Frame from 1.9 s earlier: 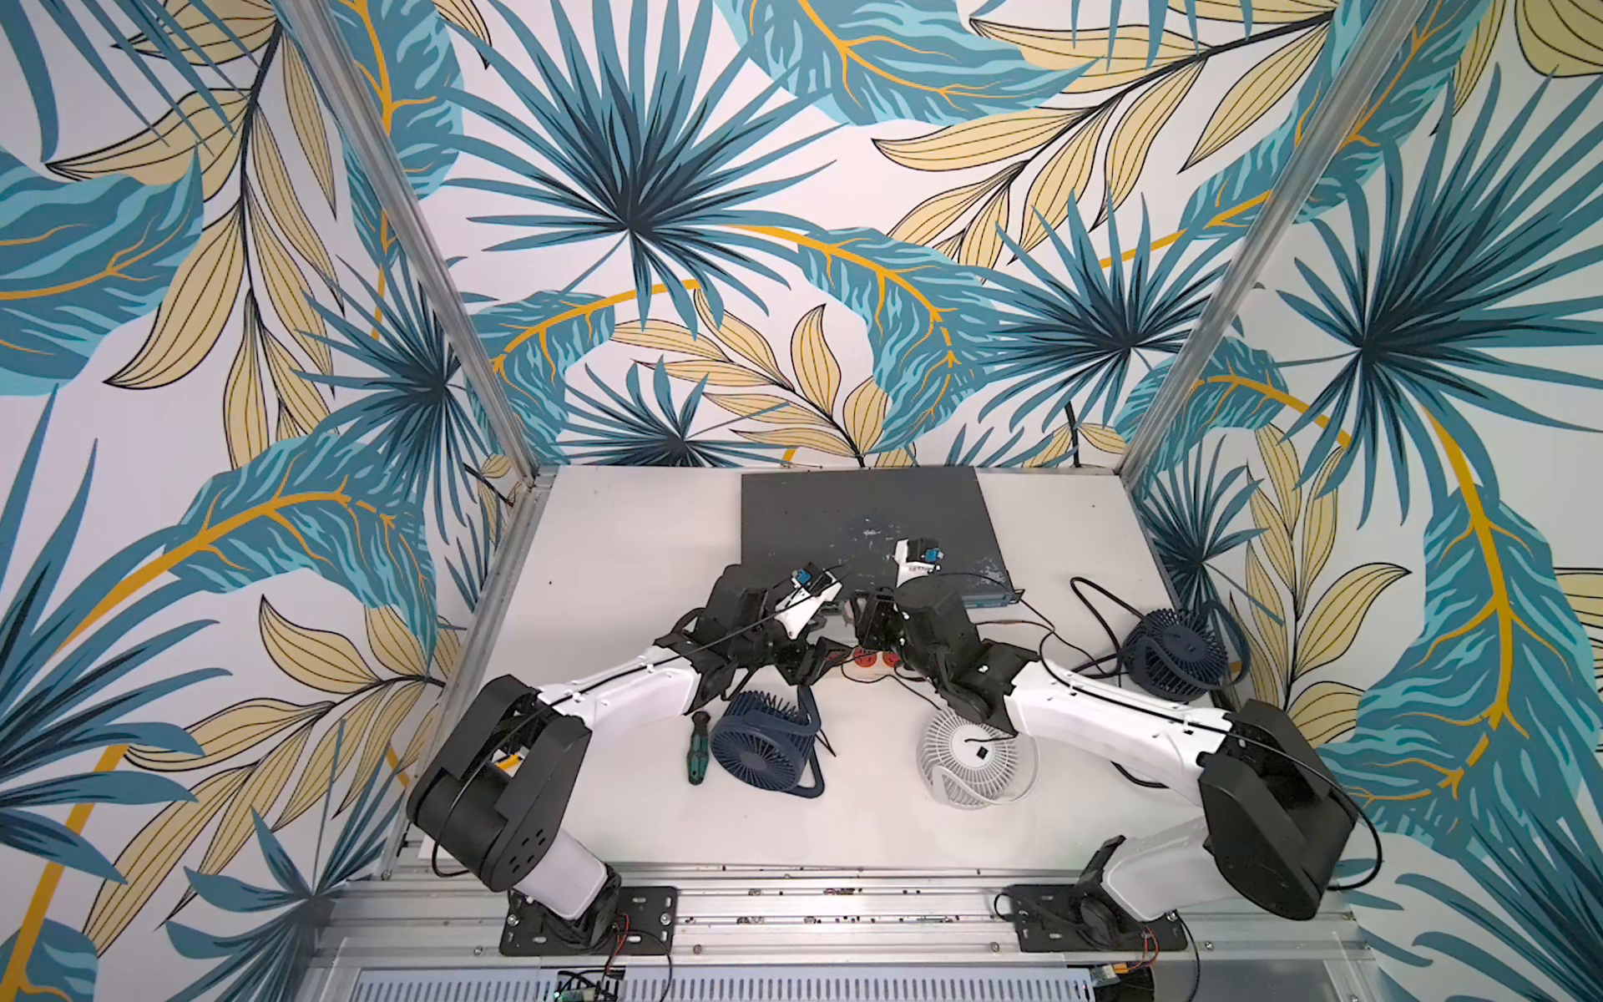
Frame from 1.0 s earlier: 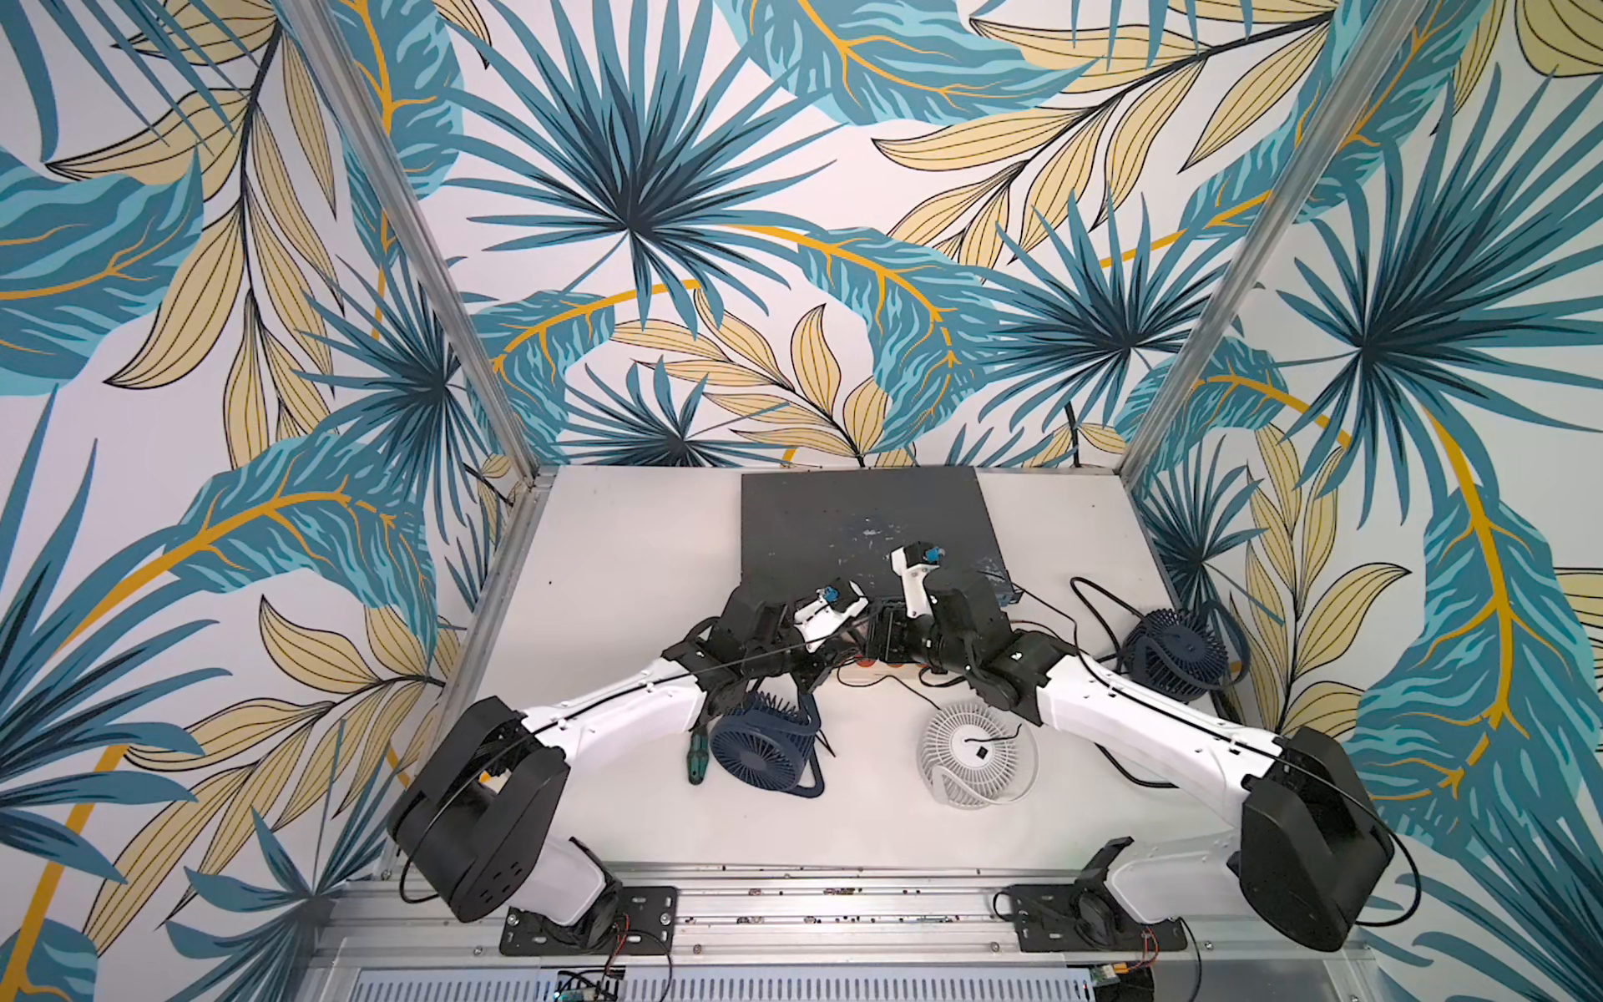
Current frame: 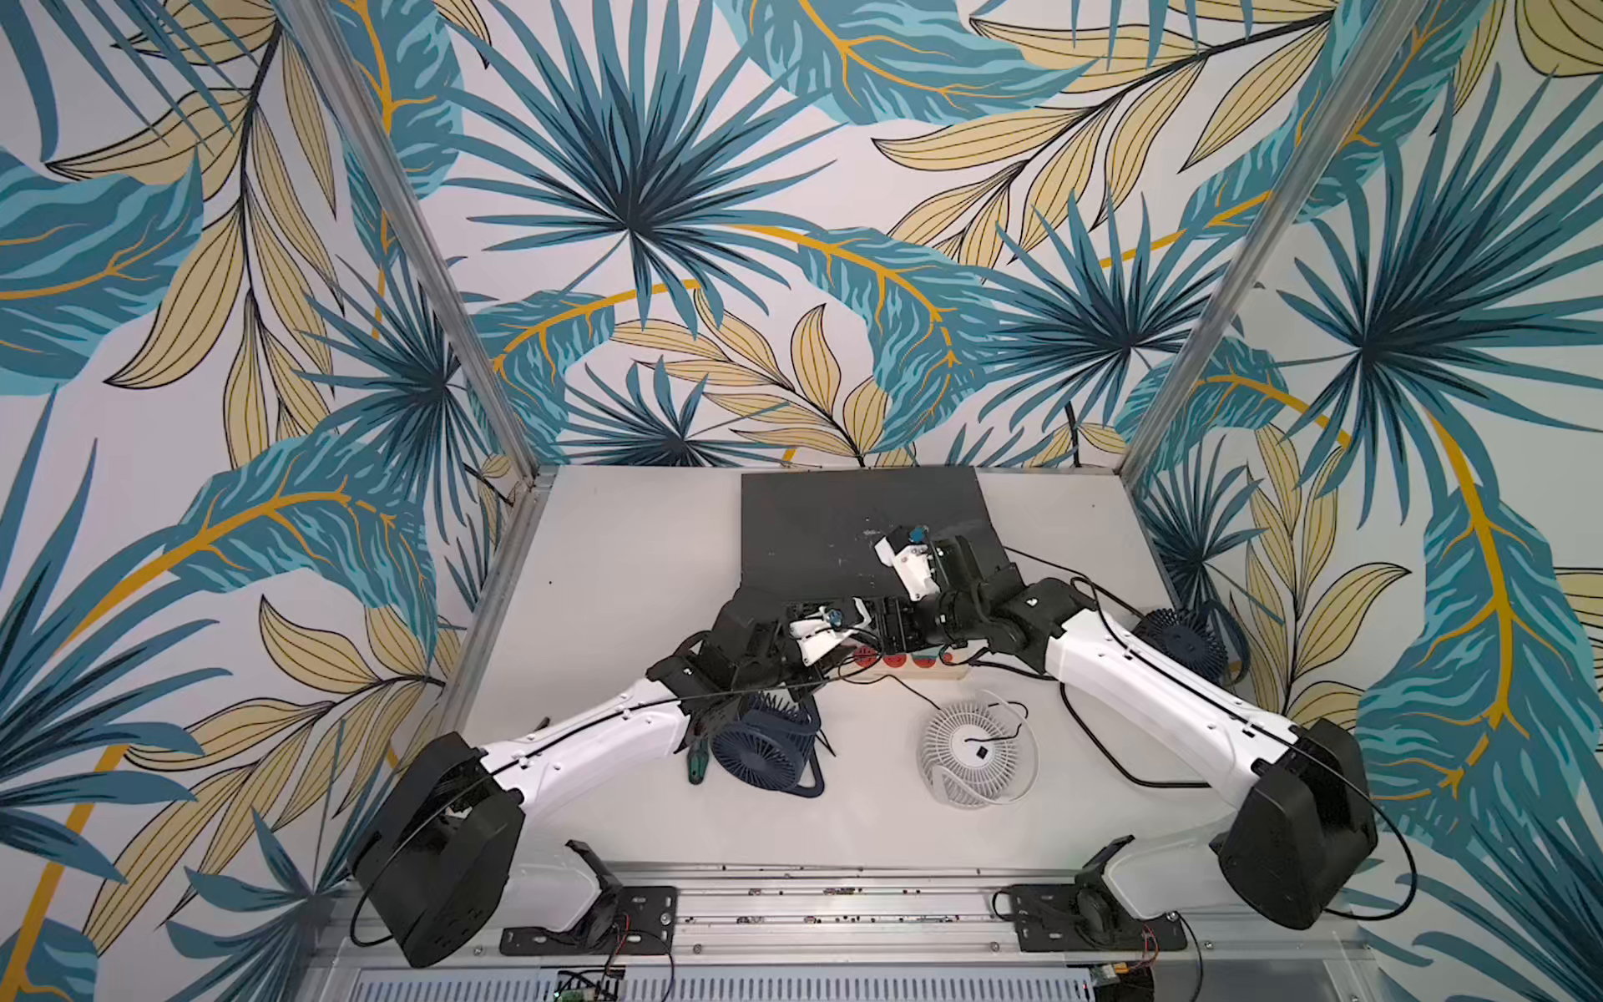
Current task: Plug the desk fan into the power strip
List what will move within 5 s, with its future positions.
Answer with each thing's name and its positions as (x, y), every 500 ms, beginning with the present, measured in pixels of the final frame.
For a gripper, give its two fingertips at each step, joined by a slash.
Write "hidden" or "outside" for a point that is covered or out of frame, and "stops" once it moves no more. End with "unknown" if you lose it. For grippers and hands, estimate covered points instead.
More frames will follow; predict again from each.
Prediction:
robot's left gripper: (845, 631)/(854, 650) (846, 633)/(855, 652) (836, 621)/(857, 657) (772, 597)/(811, 609) (780, 638)/(815, 638) (777, 650)/(812, 650) stops
robot's right gripper: (848, 630)/(876, 625) (845, 631)/(867, 626) (850, 630)/(868, 626) (884, 606)/(908, 607) (863, 614)/(888, 616) (852, 631)/(876, 632) stops

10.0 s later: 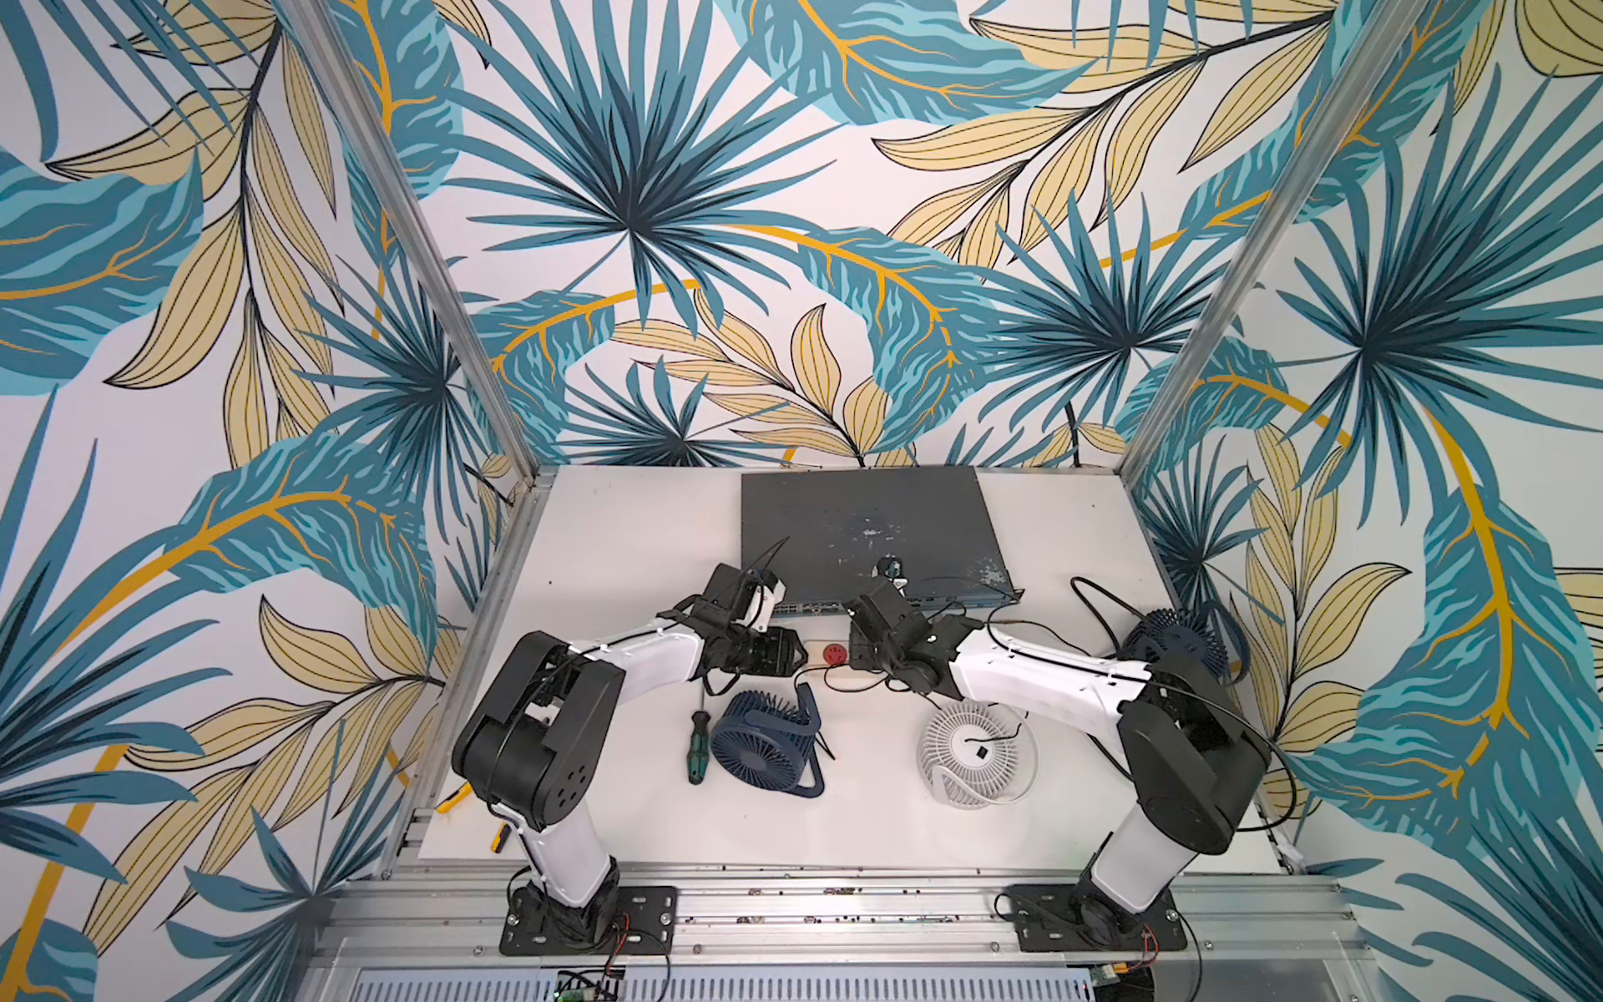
robot's left gripper: (774, 657)/(806, 659) (774, 658)/(806, 659) (775, 660)/(806, 662) (775, 660)/(807, 662) (775, 660)/(806, 662) (775, 660)/(806, 661) (773, 657)/(805, 659) (757, 623)/(801, 629) (747, 598)/(794, 611) stops
robot's right gripper: (859, 635)/(884, 635) (854, 632)/(879, 631) (852, 632)/(876, 630) (852, 637)/(877, 636) (848, 637)/(872, 637) (846, 647)/(872, 646) (846, 644)/(872, 644) (832, 619)/(898, 615) (975, 607)/(1032, 630) (948, 634)/(997, 644) (939, 625)/(982, 629)

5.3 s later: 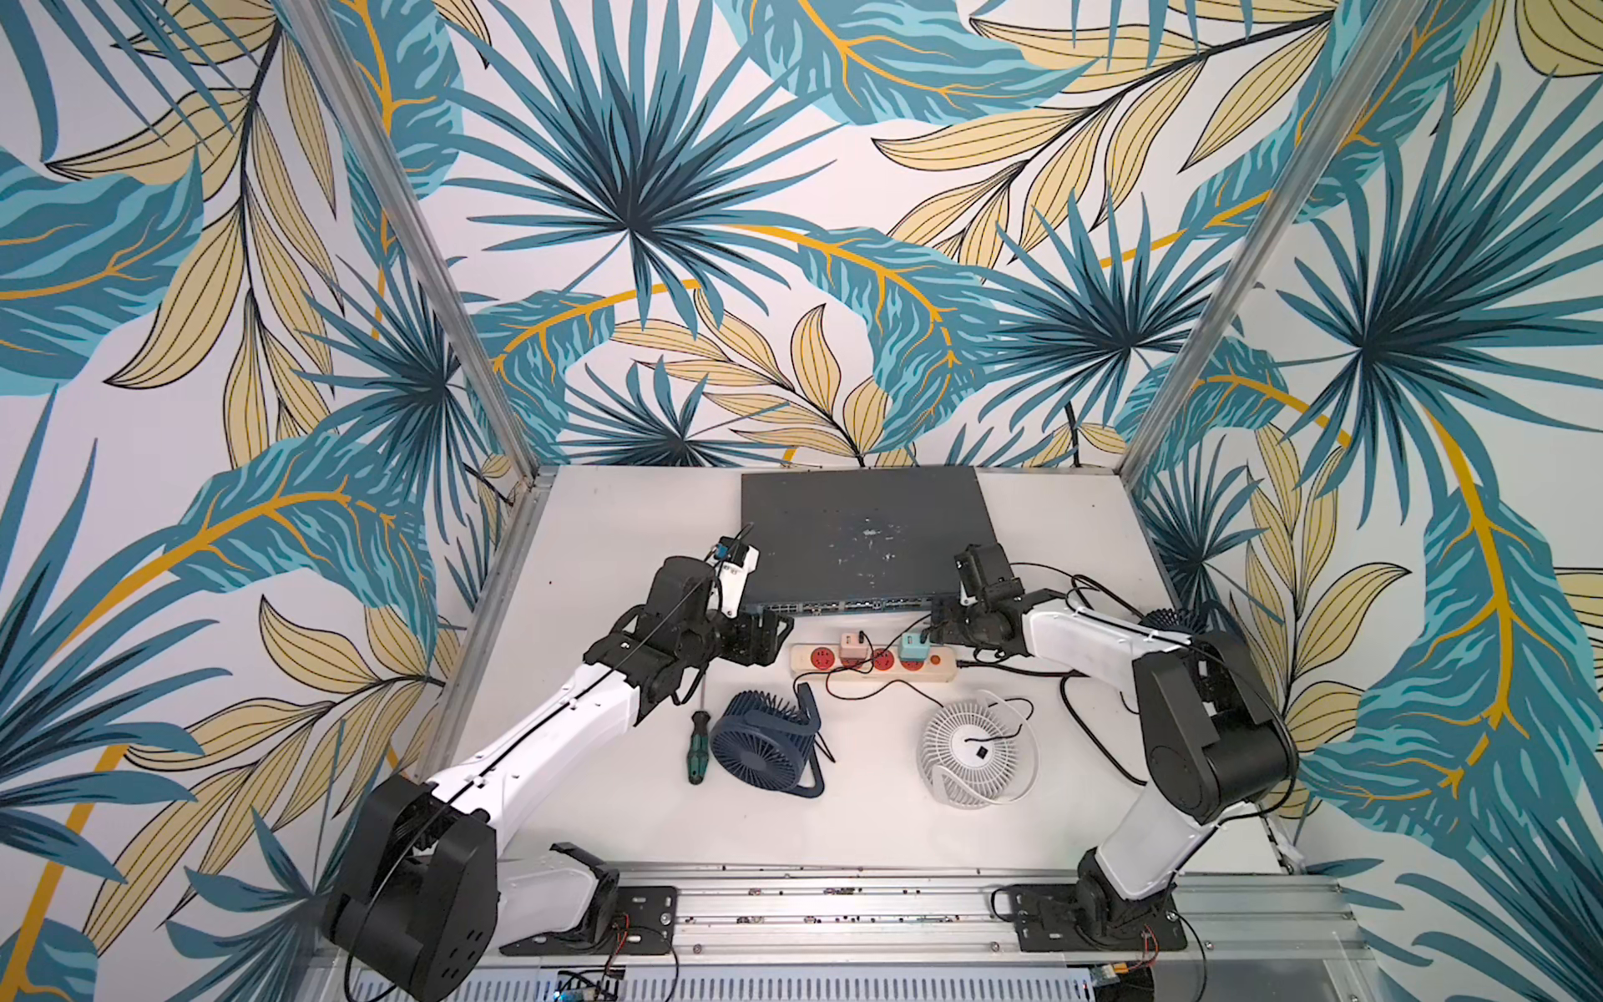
pink plug adapter: hidden hidden (959, 594) (919, 591) (880, 590) (860, 593) (841, 596) (845, 605) (855, 616) stops
robot's left gripper: (745, 611)/(791, 624) (745, 613)/(791, 625) (746, 613)/(793, 623) (800, 574)/(844, 589) (832, 599)/(872, 616) (855, 610)/(875, 619) (833, 609)/(847, 617) (830, 599)/(844, 614) (844, 613)/(856, 632) stops
robot's right gripper: (932, 623)/(976, 627) (928, 631)/(963, 633) (941, 619)/(969, 620) (912, 594)/(940, 579) (871, 615)/(895, 591) (860, 625)/(883, 599) (864, 627)/(921, 583) (878, 603)/(920, 598) (849, 612)/(878, 609) (848, 617)/(871, 616) (852, 616)/(864, 615)

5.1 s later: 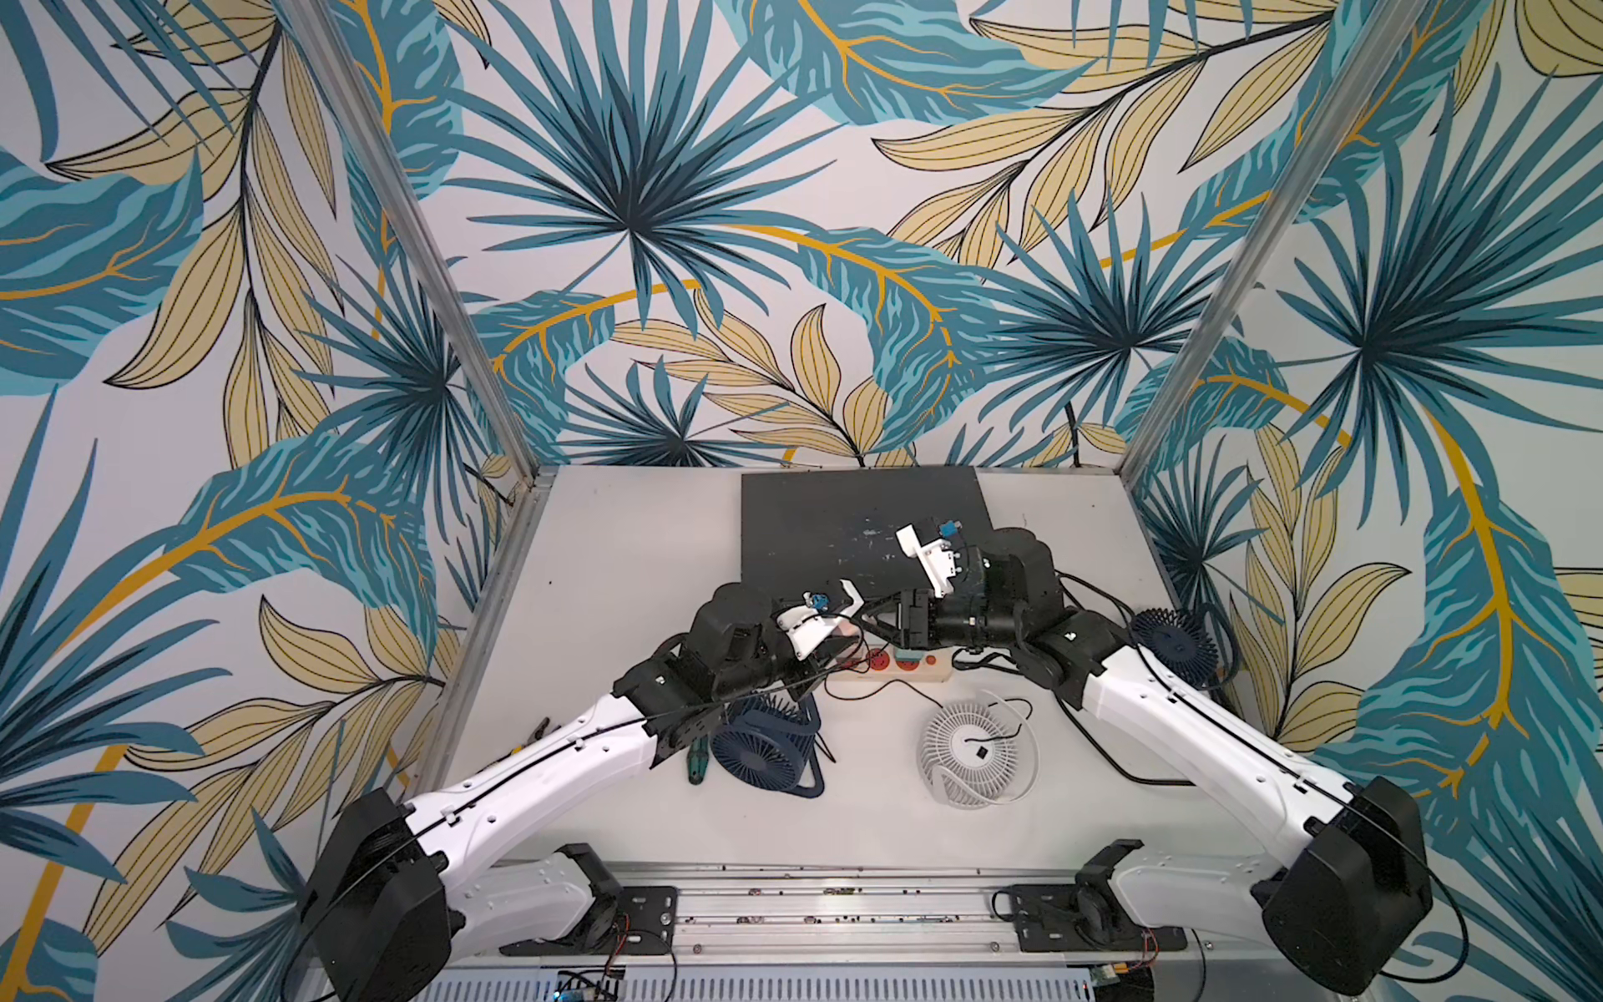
pink plug adapter: (852, 626) (874, 629) (909, 619) (907, 619) (901, 618) (885, 615) (878, 615) (878, 616) (867, 623) (847, 634) hidden
robot's left gripper: (845, 621)/(857, 639) (806, 595)/(856, 645) (732, 617)/(787, 614) (749, 644)/(800, 634) (789, 660)/(837, 652) (820, 658)/(867, 654) (747, 647)/(799, 637) (790, 670)/(838, 664) (813, 672)/(861, 670) (788, 644)/(821, 638) (805, 658)/(831, 653)
robot's right gripper: (852, 616)/(864, 616) (879, 618)/(895, 617) (915, 610)/(936, 610) (909, 612)/(930, 612) (908, 611)/(929, 611) (896, 607)/(919, 607) (876, 606)/(898, 605) (877, 605)/(900, 604) (868, 605)/(892, 604) (848, 626)/(874, 627) (838, 640)/(863, 642)

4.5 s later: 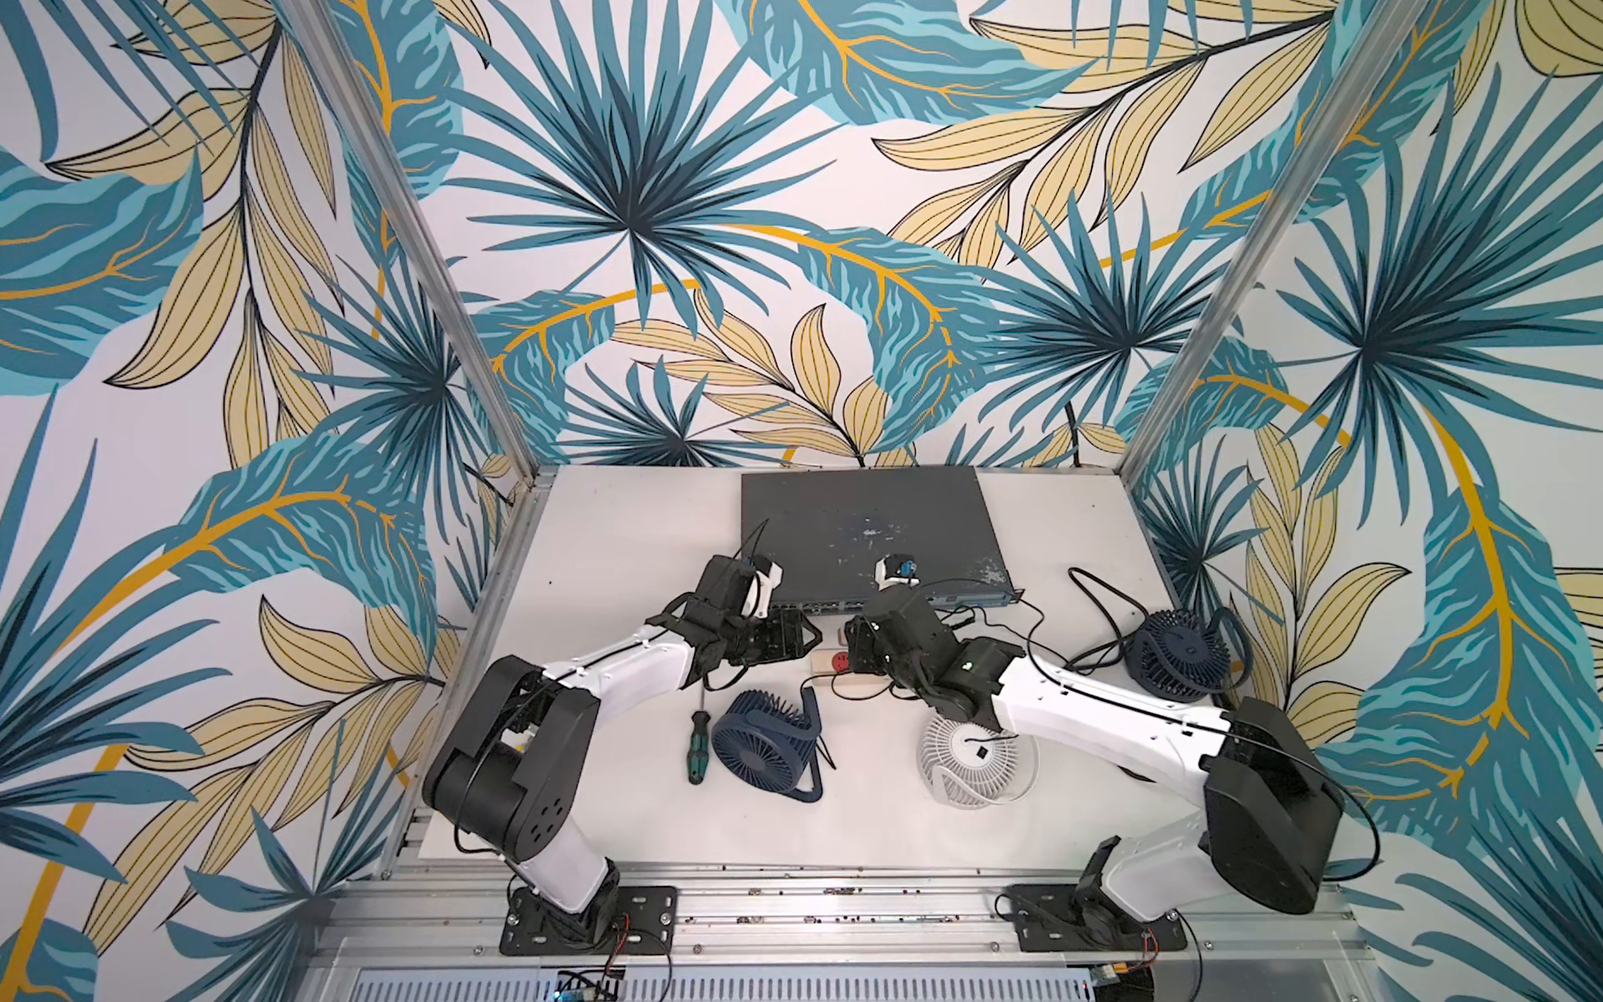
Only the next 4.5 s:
robot's left gripper: (788, 644)/(821, 638) (805, 658)/(831, 653) (808, 664)/(827, 661) (809, 662)/(823, 659) (807, 659)/(820, 657) (806, 657)/(818, 655) (801, 657)/(815, 655) (791, 638)/(813, 639) (801, 636)/(832, 641) (826, 642)/(859, 649)
robot's right gripper: (848, 626)/(874, 627) (838, 640)/(863, 642) (836, 643)/(863, 644) (835, 644)/(861, 644) (832, 652)/(858, 651) (844, 703)/(870, 700) (852, 682)/(878, 679) (843, 657)/(867, 647) stops

